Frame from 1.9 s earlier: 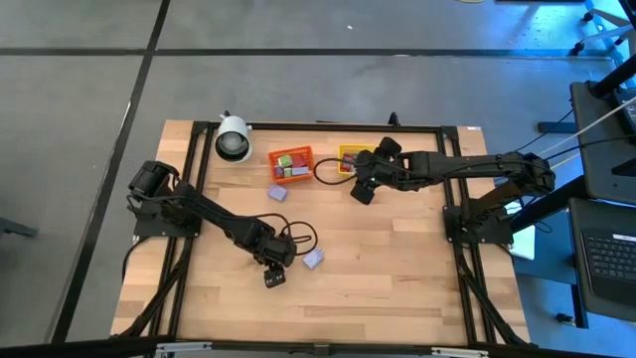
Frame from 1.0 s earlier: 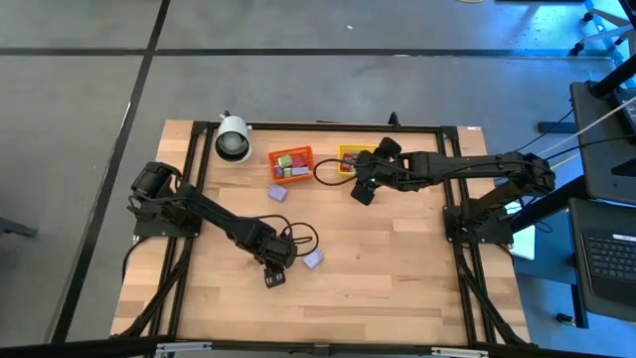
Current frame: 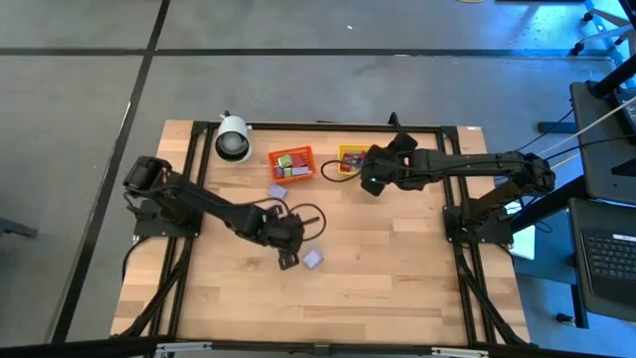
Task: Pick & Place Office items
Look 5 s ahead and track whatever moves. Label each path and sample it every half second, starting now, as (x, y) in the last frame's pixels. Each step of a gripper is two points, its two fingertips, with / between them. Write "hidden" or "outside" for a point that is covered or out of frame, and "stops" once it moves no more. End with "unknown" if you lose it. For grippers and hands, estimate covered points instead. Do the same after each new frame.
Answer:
robot's left gripper: (293, 233)/(296, 244) (283, 175)/(291, 186) (275, 151)/(284, 160) (275, 153)/(282, 161) (277, 161)/(283, 169) (280, 166)/(285, 173) (280, 166)/(286, 174) (280, 166)/(287, 174) (289, 167)/(296, 175) (292, 194)/(296, 205) (301, 235)/(306, 246)

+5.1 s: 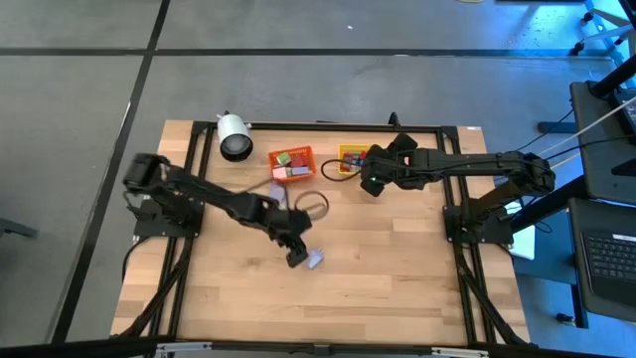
lavender sticky note pad: (313, 259) (313, 259) (313, 259) hidden hidden hidden hidden hidden hidden hidden (310, 178)
robot's left gripper: (302, 243)/(307, 254) (304, 250)/(310, 262) (312, 251)/(317, 264) (312, 251)/(319, 263) (315, 255)/(324, 268) (316, 264)/(325, 277) (316, 263)/(323, 275) (321, 260)/(327, 271) (336, 235)/(340, 248) (335, 201)/(342, 215) (316, 176)/(322, 189)
robot's right gripper: (373, 164)/(383, 151) (373, 165)/(383, 152) (371, 170)/(381, 156) (370, 175)/(378, 161) (369, 177)/(377, 162) (368, 177)/(377, 162) (368, 177)/(377, 163) (368, 170)/(378, 156) (375, 151)/(387, 139) (382, 138)/(396, 127) (373, 143)/(386, 131)

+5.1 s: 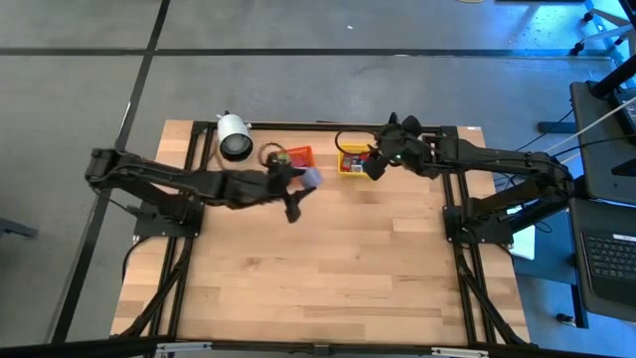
lavender sticky note pad: (310, 178) (293, 156) (289, 148) (289, 151) (287, 158) (294, 157) stops
robot's left gripper: (310, 173)/(316, 186) (288, 151)/(295, 162) (287, 142)/(294, 151) (288, 150)/(294, 159) (284, 156)/(290, 165) (291, 155)/(298, 163) (292, 155)/(299, 163) (294, 149)/(302, 159) (280, 159)/(284, 173) (275, 172)/(272, 188) (278, 181)/(275, 196)
robot's right gripper: (369, 145)/(382, 132) (359, 149)/(370, 136) (358, 150)/(368, 137) (347, 164)/(356, 151) (344, 162)/(353, 149) (341, 162)/(350, 149) (341, 162)/(350, 149) (341, 163)/(350, 149) (342, 163)/(350, 149) (341, 166)/(349, 152) (340, 170)/(347, 155)

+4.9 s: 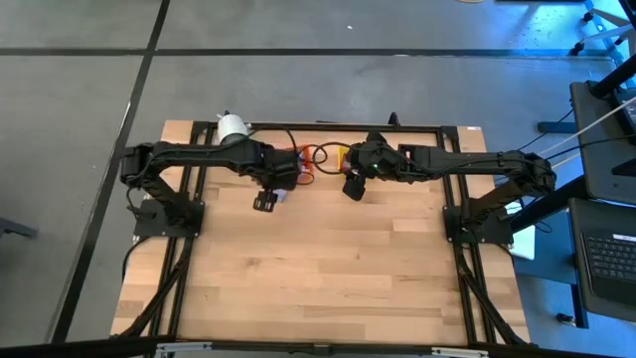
lavender sticky note pad: (277, 193) (277, 193) (277, 193) (277, 193) (277, 193) hidden hidden hidden hidden (280, 153) (276, 157)
robot's left gripper: (279, 179)/(276, 194) (280, 186)/(275, 200) (281, 186)/(275, 200) (282, 185)/(276, 198) (282, 189)/(277, 201) (278, 193)/(271, 204) (272, 192)/(267, 202) (297, 195)/(293, 206) (293, 149)/(294, 161) (287, 149)/(288, 159) (287, 153)/(287, 164)

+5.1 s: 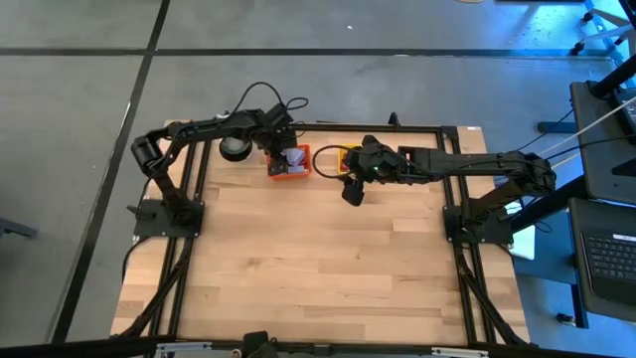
robot's left gripper: (286, 153)/(287, 164) (286, 154)/(288, 165) (284, 153)/(287, 166) (284, 150)/(287, 164) (293, 137)/(296, 151) (299, 105)/(305, 122) (268, 130)/(270, 149) (244, 164)/(242, 185) (245, 175)/(242, 195) (250, 185)/(248, 202) (244, 185)/(241, 201)
robot's right gripper: (336, 177)/(342, 162) (336, 177)/(342, 162) (336, 177)/(342, 162) (336, 178)/(342, 163) (334, 178)/(341, 162) (334, 152)/(342, 136) (363, 144)/(370, 127) (389, 165)/(393, 147) (420, 175)/(422, 157) (407, 197)/(406, 180) (403, 209)/(400, 192)

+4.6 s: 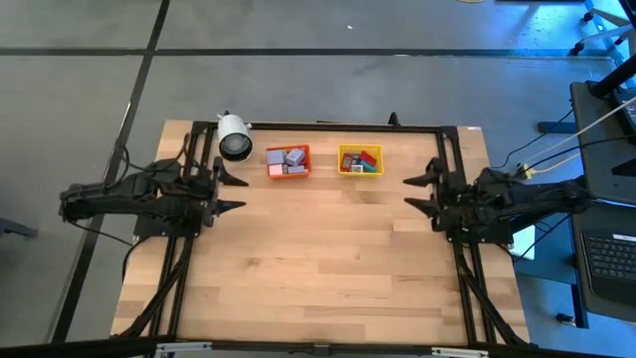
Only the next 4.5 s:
robot's left gripper: (250, 186)/(247, 203) (243, 186)/(241, 202) (245, 189)/(242, 205) (245, 192)/(241, 208) (246, 193)/(245, 207) (254, 198)/(251, 211) stops
robot's right gripper: (405, 199)/(404, 182) (402, 211)/(400, 194) (408, 212)/(405, 195) (402, 221)/(399, 205) stops

